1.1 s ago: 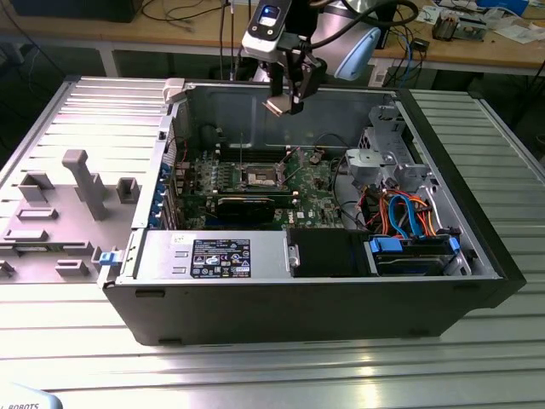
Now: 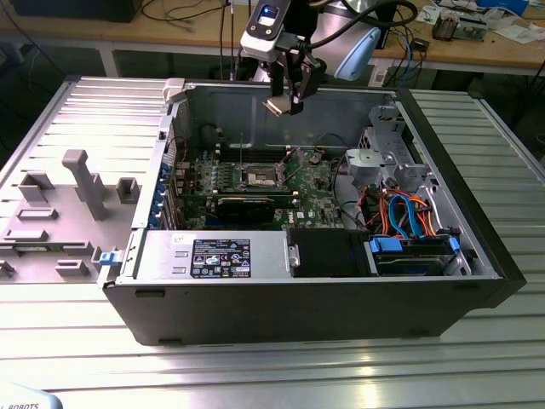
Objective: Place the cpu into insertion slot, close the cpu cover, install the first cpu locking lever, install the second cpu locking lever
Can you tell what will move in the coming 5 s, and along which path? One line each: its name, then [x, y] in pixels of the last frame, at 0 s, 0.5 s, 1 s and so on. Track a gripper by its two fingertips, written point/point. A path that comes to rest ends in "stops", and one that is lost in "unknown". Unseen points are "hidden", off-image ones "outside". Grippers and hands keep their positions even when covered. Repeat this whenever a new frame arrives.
gripper: [293, 111]/[277, 98] [293, 111]/[277, 98] [293, 112]/[279, 98] [291, 113]/[278, 98] [291, 113]/[278, 98] [291, 113]/[277, 98] [290, 113]/[277, 98] [289, 114]/[278, 99] [287, 115]/[277, 100] [285, 117]/[277, 102] [282, 121]/[276, 105]

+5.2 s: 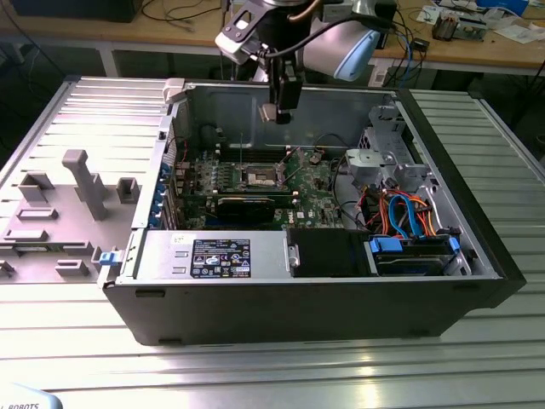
silver CPU chip: [272, 112] [271, 115] [270, 117] [269, 120] [269, 120] [268, 120] [268, 121] [268, 123] [268, 124] [267, 126] [267, 132]
gripper: [281, 122]/[275, 106] [278, 123]/[274, 107] [276, 127]/[272, 110] [274, 130]/[272, 114] [273, 130]/[271, 114] [273, 130]/[271, 114] [273, 130]/[271, 114] [273, 130]/[271, 114] [273, 132]/[272, 116] [271, 136]/[271, 120] [270, 142]/[270, 127]

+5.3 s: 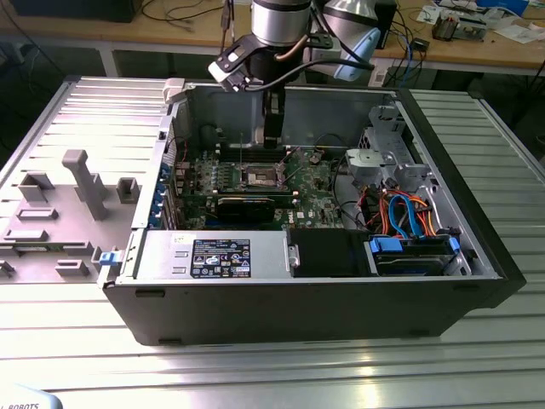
silver CPU chip: [267, 136] [268, 139] [268, 140] [268, 140] [267, 141] [266, 142] [266, 146] [265, 151] [264, 154] stops
gripper: [270, 146]/[269, 130] [270, 149]/[269, 133] [271, 150]/[270, 134] [271, 150]/[270, 134] [271, 150]/[270, 134] [269, 152]/[268, 136] [271, 154]/[269, 138] [269, 159]/[268, 143] [269, 164]/[268, 148] stops

